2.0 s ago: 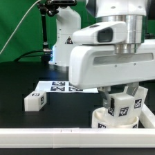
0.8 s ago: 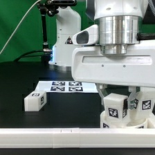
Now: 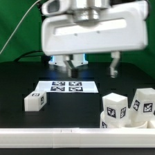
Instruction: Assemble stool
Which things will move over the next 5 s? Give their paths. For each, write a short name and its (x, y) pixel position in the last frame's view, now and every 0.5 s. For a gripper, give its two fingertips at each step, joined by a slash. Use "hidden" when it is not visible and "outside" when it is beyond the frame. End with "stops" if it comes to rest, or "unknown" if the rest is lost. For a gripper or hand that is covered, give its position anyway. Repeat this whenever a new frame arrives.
gripper: (72, 77)/(104, 76) (66, 79)/(97, 78) (42, 91)/(73, 92) (28, 93)/(58, 94) (16, 97)/(42, 99) (21, 97)/(48, 98) (23, 95)/(47, 95) (21, 97)/(44, 97) (22, 99)/(44, 100) (23, 102)/(45, 103) (27, 102)/(42, 103)

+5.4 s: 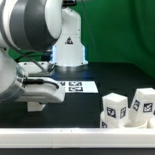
white stool leg: (38, 101) (45, 88) (53, 79) (57, 80) (62, 79) (74, 78) (87, 78) (100, 78) (112, 78) (120, 77) (125, 80)
gripper: (29, 102)/(40, 102) (38, 83)/(50, 83) (43, 79)/(57, 79) (48, 78)/(62, 78) (50, 75)/(65, 74) (71, 70)/(86, 69) (75, 70)/(90, 68) (87, 69)/(102, 67) (102, 69)/(116, 67) (113, 69)/(128, 66) (118, 72)/(133, 69)

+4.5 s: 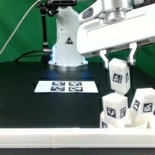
white stool leg: (116, 110) (116, 110) (116, 110) (116, 110) (116, 110) (115, 110) (113, 109) (112, 108) stops
white stool leg: (120, 77) (125, 80) (120, 82) (117, 85) (116, 88) (117, 89) (119, 91) (121, 93) (120, 94) (120, 94) (117, 95)
gripper: (113, 69)/(128, 66) (118, 72)/(133, 69) (114, 73)/(129, 71) (112, 76)/(127, 75) (110, 79)/(125, 77) (110, 80)/(125, 78) (116, 84)/(131, 82) (115, 84)/(130, 82) (114, 85)/(129, 84) (114, 85)/(129, 84) (108, 85)/(136, 82)

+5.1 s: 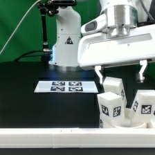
white stool leg: (116, 95) (116, 95) (116, 95) (117, 94) (111, 96) stops
gripper: (107, 85)/(137, 83) (107, 81)/(137, 78) (107, 78)/(137, 74) (107, 77)/(138, 73) (107, 76)/(138, 72) (108, 75)/(138, 70) (101, 72)/(133, 69) (100, 73)/(132, 70) (98, 76)/(129, 73) (100, 77)/(130, 73) (98, 78)/(128, 73)

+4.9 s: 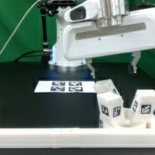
white stool leg: (111, 109) (111, 109) (111, 109) (111, 109) (111, 109) (111, 109) (111, 109) (111, 109) (111, 109) (109, 108) (107, 106)
white stool leg: (143, 107) (143, 107) (143, 107) (143, 107) (143, 107) (142, 107) (142, 107) (143, 107) (144, 107) (143, 109) (141, 110)
white stool leg: (110, 96) (110, 96) (110, 96) (110, 96) (110, 96) (110, 96) (110, 96) (114, 96) (119, 96) (123, 96) (126, 97)
gripper: (99, 77)/(129, 73) (101, 78)/(128, 74) (100, 80)/(120, 76) (104, 84)/(112, 79) (103, 87)/(110, 81) (104, 88)/(109, 84) (105, 87)/(109, 84) (105, 87)/(113, 84) (111, 87)/(124, 86) (116, 87)/(131, 87) (117, 86)/(133, 87)

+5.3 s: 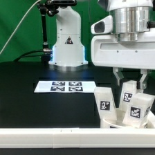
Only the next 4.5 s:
white stool leg: (130, 97) (131, 98) (133, 98) (135, 99) stops
gripper: (124, 87)/(138, 88) (129, 86)/(138, 89) (131, 87)/(136, 90) (130, 85)/(140, 90) (133, 80)/(148, 82) (133, 81)/outside (131, 82)/outside (129, 84)/outside (128, 86)/(150, 82) (133, 89)/(145, 84)

